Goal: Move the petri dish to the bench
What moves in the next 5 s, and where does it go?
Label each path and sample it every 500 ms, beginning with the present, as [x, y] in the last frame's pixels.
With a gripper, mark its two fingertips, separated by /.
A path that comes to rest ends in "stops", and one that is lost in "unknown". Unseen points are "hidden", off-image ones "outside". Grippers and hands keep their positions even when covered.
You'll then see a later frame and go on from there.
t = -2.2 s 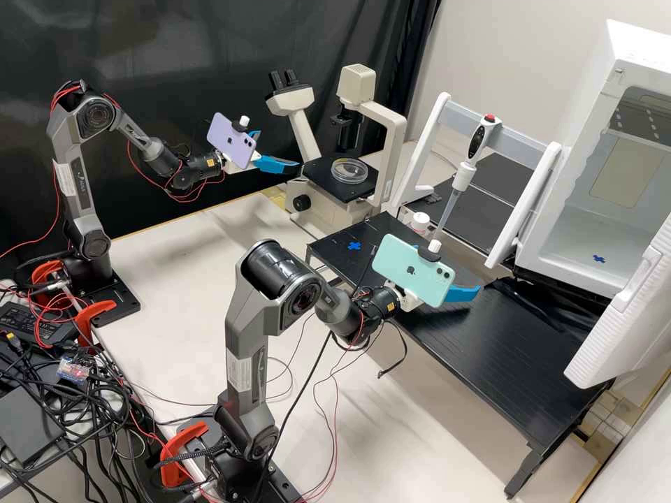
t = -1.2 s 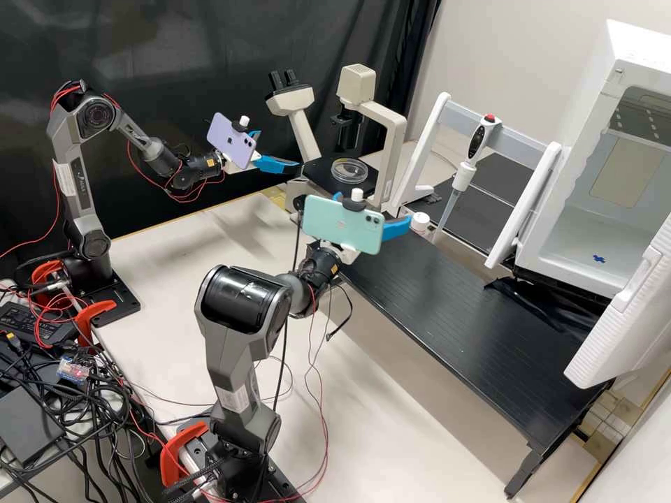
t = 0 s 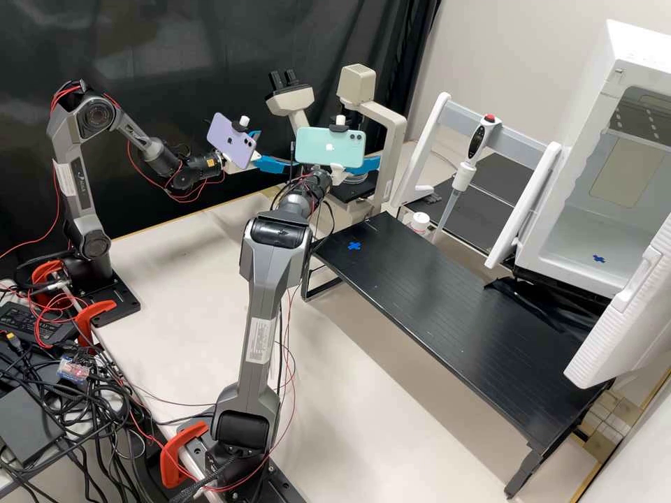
robot's right gripper: [381, 158]/[321, 146] [374, 173]/[314, 163] [382, 177]/[323, 165] [368, 172]/[340, 166] [368, 172]/[341, 166] [367, 174]/[340, 166] [365, 173]/[338, 166] [360, 177]/[332, 170] [371, 182]/[310, 168] [370, 174]/[309, 163] [372, 174]/[310, 164]

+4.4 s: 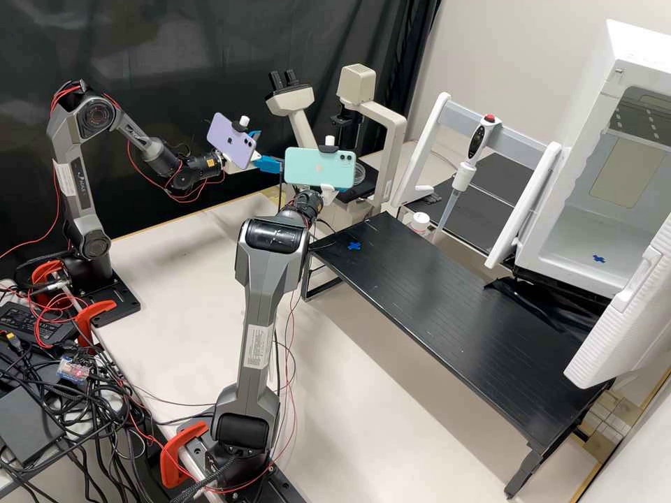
robot's right gripper: [370, 175]/[308, 165] [372, 174]/[310, 164] [377, 158]/[316, 152] [380, 151]/[319, 151] [378, 159]/[315, 160] [386, 173]/[324, 170] [386, 175]/[324, 166] [372, 163]/[309, 158] [374, 170]/[312, 163] [380, 173]/[318, 164] [379, 173]/[318, 167]

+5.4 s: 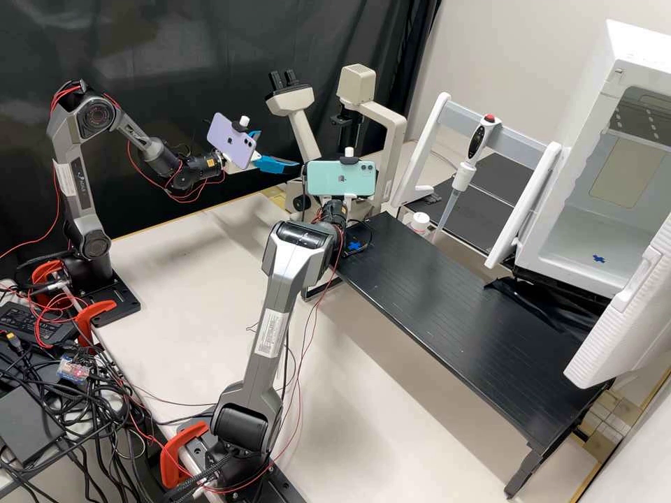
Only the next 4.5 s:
clear petri dish: hidden hidden hidden hidden hidden hidden [353, 229] [347, 243] stops
robot's right gripper: [361, 170]/[332, 167] [361, 170]/[332, 167] [362, 170]/[333, 167] [361, 172]/[333, 169] [356, 178]/[326, 173] [357, 183]/[326, 178] [371, 225]/[339, 217] [379, 261]/[310, 244] [385, 263]/[316, 244] unknown

